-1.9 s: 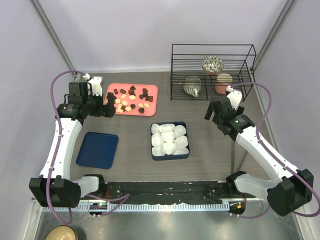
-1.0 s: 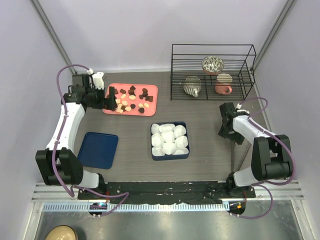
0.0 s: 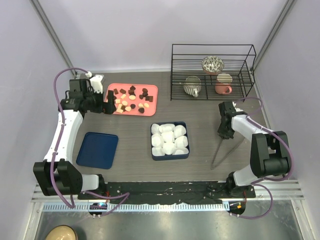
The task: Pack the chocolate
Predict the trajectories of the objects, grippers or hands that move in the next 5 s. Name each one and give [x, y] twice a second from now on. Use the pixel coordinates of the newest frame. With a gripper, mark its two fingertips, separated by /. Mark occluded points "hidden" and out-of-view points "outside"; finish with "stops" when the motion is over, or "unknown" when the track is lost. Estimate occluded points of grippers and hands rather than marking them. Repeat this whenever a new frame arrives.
metal tongs: [227, 147] [210, 142] [192, 138] [169, 157] [160, 159] [156, 160] [156, 160] hidden hidden hidden hidden
robot's left gripper: [99, 106]/[115, 109] [99, 109]/[115, 112] [100, 112]/[116, 116] [103, 118]/[117, 123] [123, 124]/[128, 137] [132, 126]/[133, 141] [137, 131]/[135, 147] [138, 122]/[137, 140] [138, 129]/[137, 145] [140, 134]/[139, 145] [141, 140]/[141, 141]
robot's right gripper: [223, 138]/[224, 138] [204, 129]/[204, 129] [183, 131]/[183, 131] [154, 166]/[155, 166] [146, 170]/[146, 170] [146, 171]/[146, 171] [148, 169]/[148, 168] [149, 166]/[149, 165] [149, 163]/[149, 162] [147, 163]/[147, 162] [147, 160]/[147, 160]

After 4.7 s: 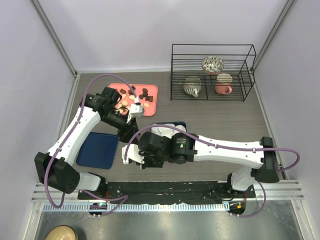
metal tongs: hidden hidden hidden hidden [151, 85] [149, 85] [149, 86] [150, 89] [150, 91] [150, 92] [154, 95]
robot's left gripper: [140, 136]/[140, 144] [141, 140]/[141, 141] [142, 143]/[142, 143] [136, 109]/[136, 109] [131, 91]/[131, 91] [130, 92]/[130, 92] [130, 97]/[130, 97] [131, 100]/[131, 100] [131, 102]/[131, 103] [131, 104]/[131, 104] [133, 107]/[133, 107]
robot's right gripper: [148, 162]/[147, 162] [147, 159]/[147, 159] [145, 156]/[148, 138] [165, 124]/[180, 106] [171, 95]/[181, 93] [174, 93]/[174, 85] [168, 90]/[168, 82] [161, 88]/[161, 80] [154, 92]/[152, 83] [151, 92]/[150, 86] [150, 93]/[149, 91]

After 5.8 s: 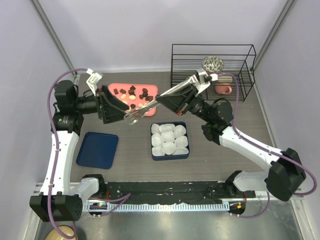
metal tongs: [160, 99] [170, 96] [175, 94] [177, 95] [178, 98] [178, 98] [179, 99] [179, 100] [180, 103] [177, 103] [171, 98]
pink tray of chocolates: [130, 100] [130, 100] [130, 100] [130, 100] [130, 100] [130, 100] [132, 100] [134, 102] [141, 113] [143, 119] [143, 119]
blue box with white paper cups: [170, 140] [170, 140] [170, 140] [170, 140] [170, 140] [170, 140] [170, 140] [170, 141] [173, 147] [176, 152] [176, 152]
brown chocolate piece: [145, 91] [145, 91] [145, 91] [145, 91] [145, 91] [145, 91] [146, 91] [149, 94] [158, 106] [160, 110] [160, 110]
dark chocolate piece: [145, 94] [145, 94] [145, 94] [145, 94] [145, 94] [145, 94] [146, 95] [149, 98] [157, 110] [160, 115] [160, 115]
robot's left gripper: [129, 107]/[129, 114] [119, 98]/[119, 105] [118, 97]/[130, 99] [105, 98]/[108, 98] [96, 108]/[99, 108] [99, 108]/[105, 108] [103, 110]/[105, 110] [107, 112]/[109, 113] [112, 123]/[114, 123] [113, 129]/[119, 130] [118, 105]/[118, 105]
robot's right gripper: [157, 96]/[157, 95] [167, 94]/[167, 93] [168, 95]/[169, 94] [171, 94]/[172, 93] [172, 98]/[173, 97] [172, 99]/[173, 98] [172, 100]/[174, 99] [174, 100]/[175, 100] [175, 103]/[176, 103] [171, 105]/[173, 104] [166, 95]/[168, 94]

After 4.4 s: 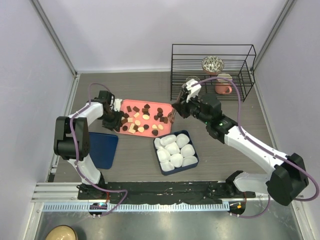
metal tongs: [178, 104] [172, 98] [167, 101] [164, 105] [162, 104] [161, 104] [161, 104] [162, 103] [164, 103] [169, 99] [185, 113]
brown chocolate piece: [160, 110] [160, 110] [160, 110] [160, 110] [160, 110] hidden hidden hidden hidden hidden [182, 124]
robot's left gripper: [113, 129]/[119, 131] [117, 104]/[118, 104] [114, 108]/[115, 108] [102, 111]/[118, 114] [101, 112]/[118, 115] [100, 113]/[117, 116] [99, 113]/[116, 117] stops
robot's right gripper: [173, 104]/[174, 104] [166, 96]/[169, 94] [162, 96]/[163, 96] [162, 102]/[163, 101] [158, 96]/[161, 95] [155, 97]/[163, 94] [156, 97]/[164, 94] [157, 99]/[164, 96] [160, 98]/[164, 97] [164, 93]/[168, 91] [181, 106]/[185, 104]

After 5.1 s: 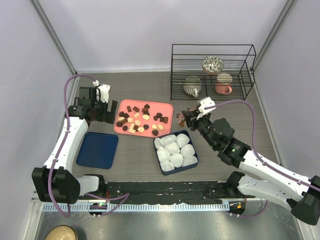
metal tongs: [187, 115] [187, 127] [186, 130] [185, 130] [182, 118] [168, 110] [165, 107] [167, 109] [168, 110] [168, 110] [167, 103]
brown chocolate piece: [182, 124] [183, 138] [183, 142] [183, 144] stops
robot's right gripper: [183, 110]/[187, 108] [182, 124]/[185, 122] [181, 126]/[185, 125] [179, 127]/[186, 123] [176, 114]/[182, 110] [158, 112]/[164, 108] [161, 103]/[168, 99] [162, 107]/[168, 104] [164, 108]/[171, 105] [167, 108]/[174, 105] [164, 101]/[170, 98]

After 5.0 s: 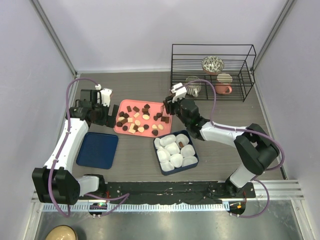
metal tongs: [167, 104] [161, 102] [163, 103] [166, 102] [172, 105] [172, 126] [170, 126] [165, 119] [154, 106] [152, 103] [154, 106]
dark chocolate piece: [159, 115] [159, 115] [161, 114] [164, 112] [168, 115] [170, 137] [168, 139] [166, 143] stops
robot's right gripper: [164, 101]/[170, 99] [157, 100]/[164, 96] [158, 102]/[163, 99] [161, 99]/[164, 97] [169, 103]/[172, 101] [169, 124]/[172, 121] [166, 124]/[171, 120] [164, 120]/[169, 117] [148, 104]/[152, 101] [148, 103]/[154, 98] [151, 106]/[158, 102]

